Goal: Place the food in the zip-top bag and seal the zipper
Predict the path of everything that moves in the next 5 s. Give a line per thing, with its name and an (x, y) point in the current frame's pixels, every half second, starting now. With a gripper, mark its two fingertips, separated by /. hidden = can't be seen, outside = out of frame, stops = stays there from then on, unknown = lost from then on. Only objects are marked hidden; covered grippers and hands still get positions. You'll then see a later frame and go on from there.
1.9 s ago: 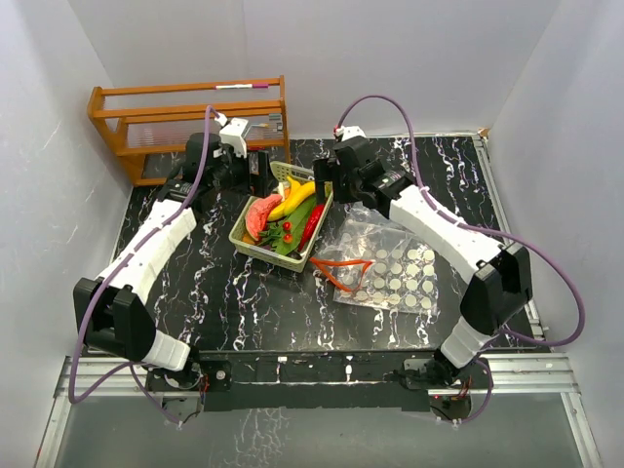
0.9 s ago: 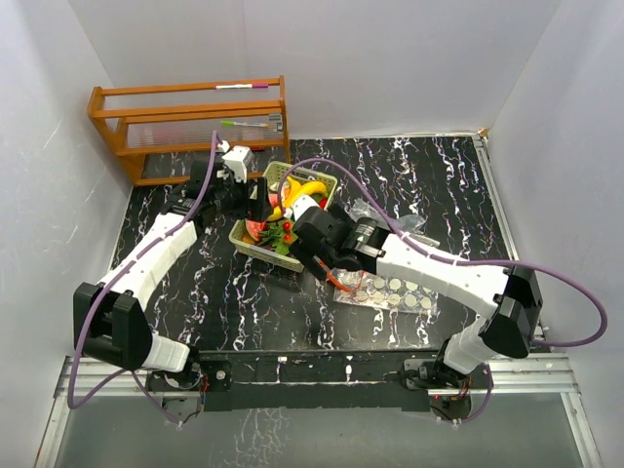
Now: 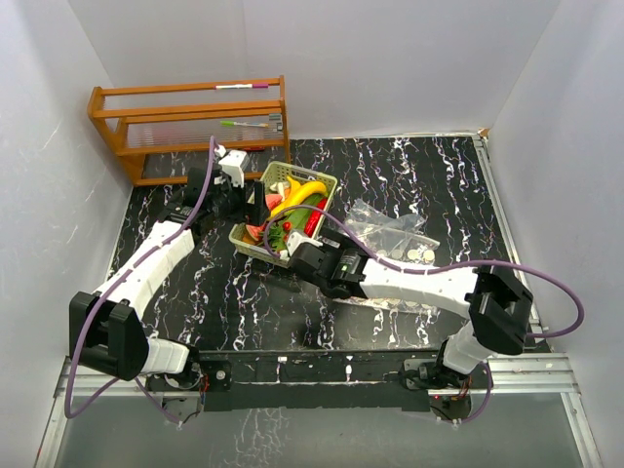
clear bag with orange zipper: (373, 246) (378, 242) (355, 221) (342, 211) (336, 198) (329, 188) (305, 162) (281, 142) (233, 155) (211, 191) (212, 204)
robot's left gripper: (239, 206)/(270, 212) (237, 212)/(268, 218) (244, 205)/(273, 212) (275, 181)/(292, 185) (288, 195)/(300, 192) (300, 202)/(308, 197) (308, 195)/(309, 195) (258, 144)/(259, 144) (199, 151)/(201, 151) (166, 171)/(168, 171) (193, 185)/(195, 185)
robot's right gripper: (338, 269)/(352, 242) (349, 246)/(350, 244) (348, 198)/(351, 196) (349, 185)/(352, 184) (346, 169)/(348, 168) (340, 165)/(342, 164) (342, 163)/(345, 162) (305, 178)/(345, 158) (311, 171)/(349, 157) (305, 191)/(339, 183) (287, 191)/(318, 191)

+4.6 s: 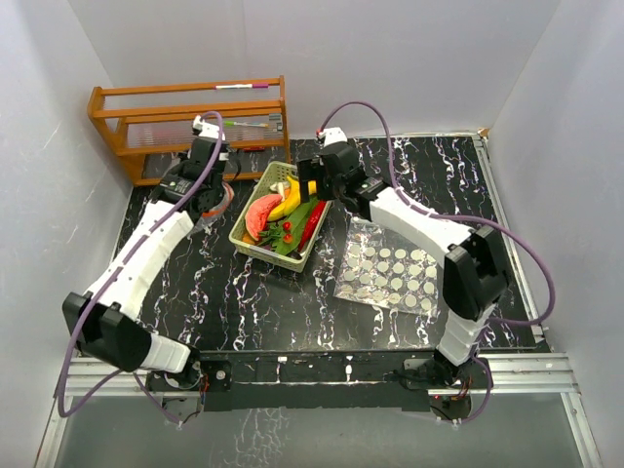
clear bag with orange zipper: (209, 203) (213, 205) (217, 207) (223, 206) (230, 206) (233, 205) (235, 204) (236, 203) (238, 198) (239, 199) (237, 204)
pale green basket: (283, 216) (283, 216) (283, 216) (296, 218) (312, 220) stops
yellow banana: (300, 196) (299, 197) (298, 198) (303, 190) (308, 180) (295, 190) (279, 210) (263, 215) (252, 190) (245, 192) (226, 216)
yellow banana: (287, 200) (287, 201) (288, 203) (298, 204) (311, 205) stops
watermelon slice: (260, 214) (260, 214) (260, 214) (273, 217) (289, 221) stops
cherry tomato sprig: (279, 233) (279, 233) (280, 233) (295, 236) (314, 239) (320, 240) stops
white mushroom: (281, 190) (281, 190) (281, 190) (289, 192) (300, 193) stops
red chili pepper: (312, 223) (312, 224) (312, 225) (325, 226) (342, 228) stops
long green leafy vegetable: (295, 225) (295, 226) (295, 227) (309, 228) (326, 229) (331, 229) stops
orange papaya slice: (259, 218) (259, 218) (259, 218) (274, 220) (292, 221) (297, 221) stops
robot's left gripper: (179, 183)/(180, 183) (196, 188)/(198, 188) (202, 192)/(204, 192) (211, 195)/(212, 195) (224, 197)/(225, 197) (228, 193)/(230, 193) (231, 194)/(233, 194) (235, 200)/(236, 200) (237, 199)/(238, 199) (243, 204)/(244, 204) (237, 200)/(238, 200)
robot's right gripper: (301, 190)/(333, 184) (287, 193)/(317, 195) (283, 198)/(309, 203) (308, 204)/(316, 205) (318, 200)/(326, 198) (290, 226)/(293, 220) (286, 247)/(286, 242) (267, 226)/(268, 223) (254, 205)/(258, 203) (245, 188)/(260, 188) (272, 186)/(292, 183)

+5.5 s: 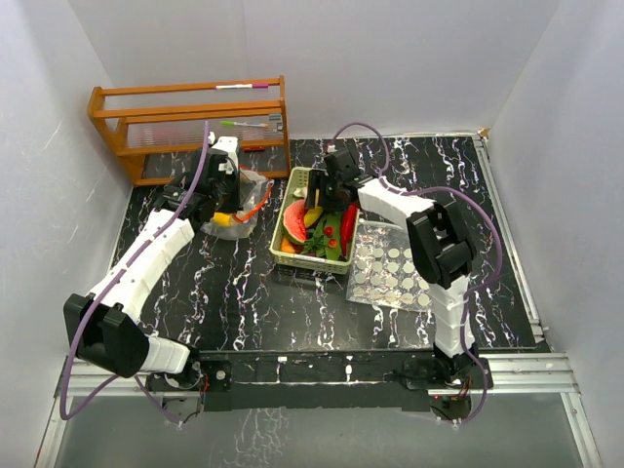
yellow banana: (315, 206) (315, 204) (312, 203) (297, 204) (282, 206) (262, 197) (251, 196) (248, 201) (246, 207) stops
robot's right gripper: (307, 206)/(328, 208) (318, 200)/(331, 200) (318, 200)/(327, 200) (325, 185)/(333, 185) (292, 197)/(299, 195) (262, 195)/(270, 192) (248, 186)/(256, 185) (243, 196)/(263, 192) (271, 188)/(297, 185) (284, 227)/(314, 220) (285, 237)/(315, 230)

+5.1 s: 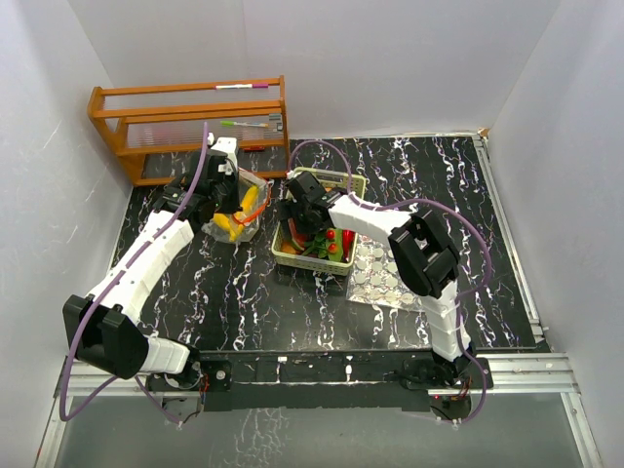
yellow banana: (225, 222) (225, 222) (225, 222) (226, 223) (228, 226) (230, 228) (228, 232) (228, 233) (241, 227) (248, 225) (247, 227)
yellow banana: (246, 209) (246, 209) (246, 209) (247, 211) (250, 216) (253, 220) (253, 225) (254, 222) (260, 212) stops
watermelon slice: (298, 225) (303, 217) (279, 208) (261, 203) (257, 197) (254, 192) (259, 204) (244, 221) stops
robot's left gripper: (235, 200)/(236, 200) (235, 200)/(236, 200) (236, 201)/(237, 201) (236, 201)/(238, 201) (238, 200)/(240, 200) (243, 202)/(245, 202) (244, 201)/(246, 201) (247, 204)/(248, 204) (231, 188)/(232, 188) (236, 196)/(237, 196) (236, 196)/(237, 196)
robot's right gripper: (287, 236)/(313, 229) (295, 223)/(313, 219) (272, 208)/(286, 200) (255, 229)/(260, 220) (247, 208)/(253, 203) (247, 198)/(258, 197) (247, 206)/(268, 208) (248, 192)/(269, 193) (290, 207)/(319, 202) (315, 239)/(340, 234) (321, 247)/(339, 243)

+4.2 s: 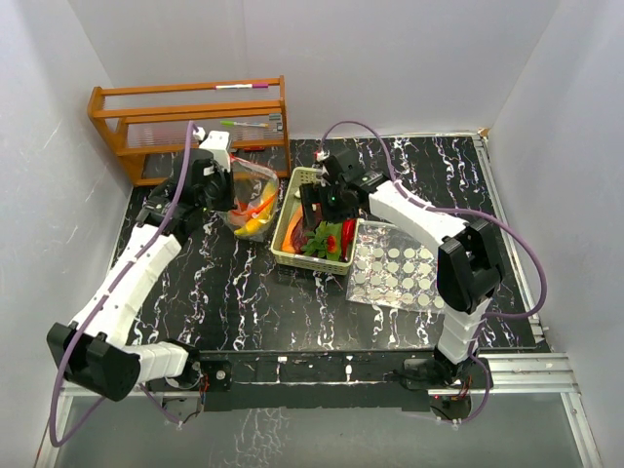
cherry tomato sprig: (323, 243) (323, 236) (323, 230) (318, 212) (287, 196) (265, 190) (255, 196) (248, 201) stops
robot's right gripper: (303, 226)/(333, 221) (318, 243)/(340, 238) (325, 248)/(333, 246) (314, 212)/(322, 210) (295, 193)/(303, 191) (264, 188)/(271, 185) (250, 198)/(274, 188) (296, 234)/(323, 225) (297, 254)/(322, 248) (292, 251)/(317, 246) (297, 243)/(317, 239)

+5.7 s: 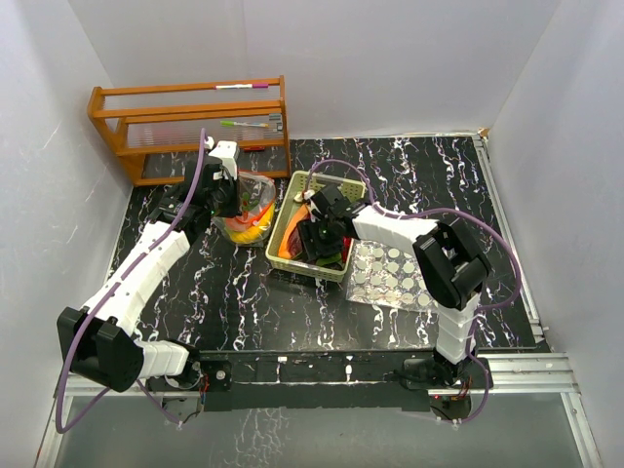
clear bag with white dots: (400, 267) (407, 274) (412, 280) stops
pale green basket: (316, 226) (322, 240) (328, 252) stops
white mushroom: (304, 199) hidden hidden (320, 224) (320, 225) (321, 225) (321, 225) (322, 225) (305, 204) (274, 189) (259, 193)
red chili pepper: (347, 239) (354, 250) (359, 258) stops
long green leafy vegetable: (331, 238) (336, 250) (339, 260) stops
orange papaya slice: (296, 225) (304, 236) (310, 245) stops
dark purple-red food piece: (304, 235) (312, 245) (318, 253) stops
robot's right gripper: (304, 262)/(321, 257) (309, 271)/(317, 268) (299, 251)/(321, 243) (325, 234)/(350, 233) (327, 241)/(352, 239) (317, 226)/(338, 223) (321, 224)/(332, 223) (324, 226)/(327, 225) (315, 202)/(317, 201) (279, 202)/(281, 200) (255, 189)/(258, 188)

